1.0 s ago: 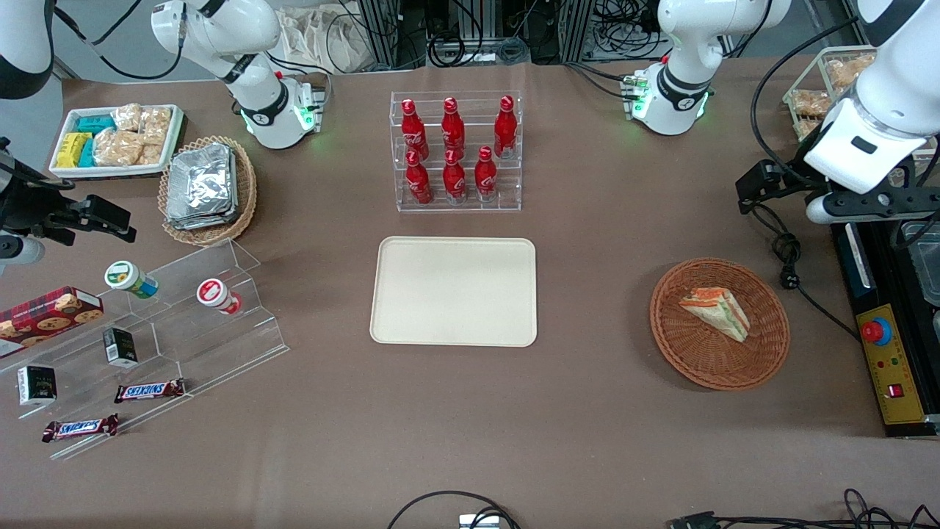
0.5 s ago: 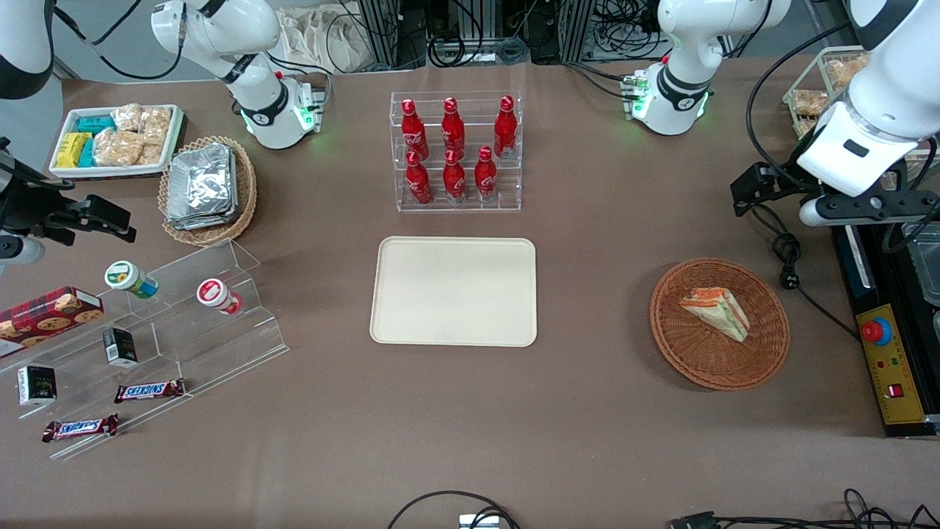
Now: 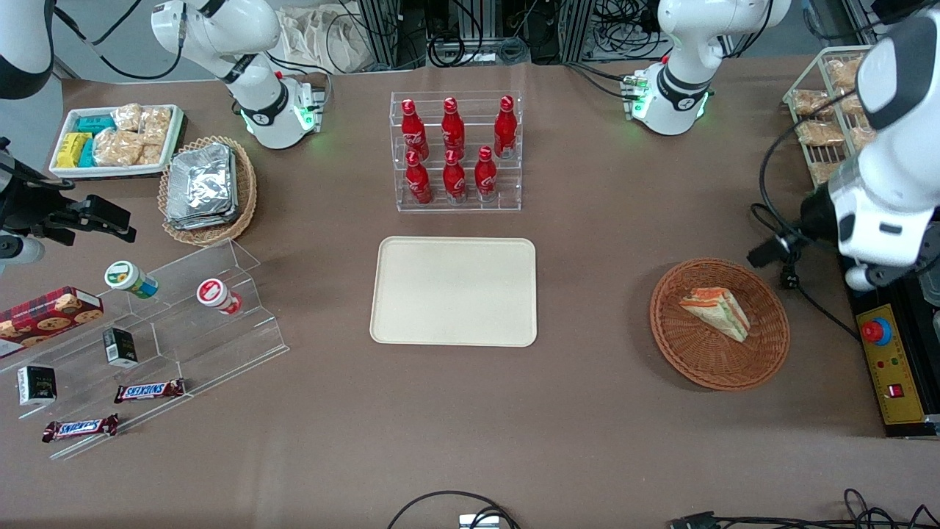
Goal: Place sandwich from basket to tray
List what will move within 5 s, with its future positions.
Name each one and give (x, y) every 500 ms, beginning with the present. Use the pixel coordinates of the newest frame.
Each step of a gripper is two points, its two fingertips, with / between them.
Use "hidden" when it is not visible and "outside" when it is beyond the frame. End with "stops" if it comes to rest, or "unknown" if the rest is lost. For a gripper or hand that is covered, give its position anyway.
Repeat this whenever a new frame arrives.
wrapped triangular sandwich: (717, 312) (717, 312) (717, 312) (717, 312) (728, 302) (741, 291) (754, 281) (665, 284) (577, 287) (506, 291) (498, 300)
gripper: (753, 261)/(797, 234) (756, 309)/(782, 274) (725, 316)/(744, 282) (714, 321)/(733, 289) (715, 313)/(723, 298) (735, 304)/(742, 296) (750, 262)/(759, 259) (634, 225)/(643, 224) (544, 239)/(552, 239) (500, 264)/(507, 264) (490, 280)/(496, 280)

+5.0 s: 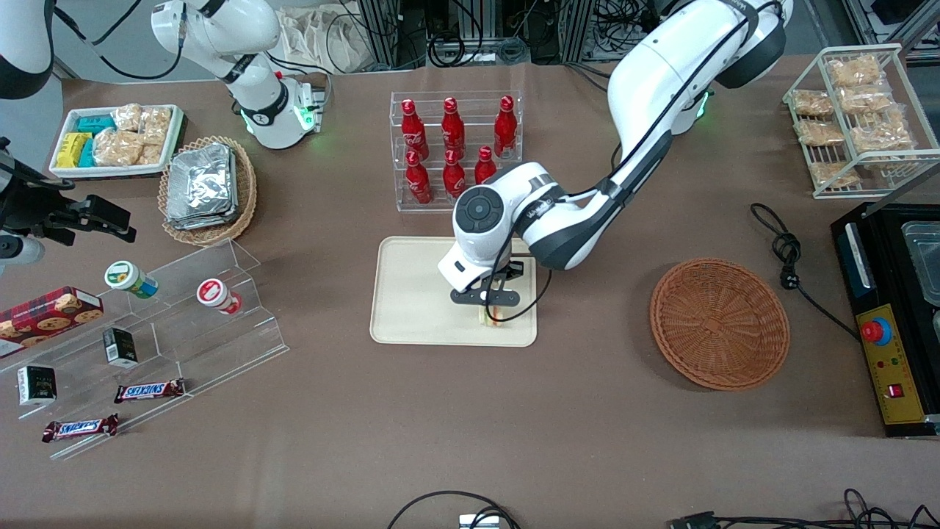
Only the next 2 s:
gripper: (489, 280)/(496, 280) (498, 289)/(504, 289) (488, 291)/(511, 290) (479, 291)/(525, 283) (591, 293)/(645, 284)

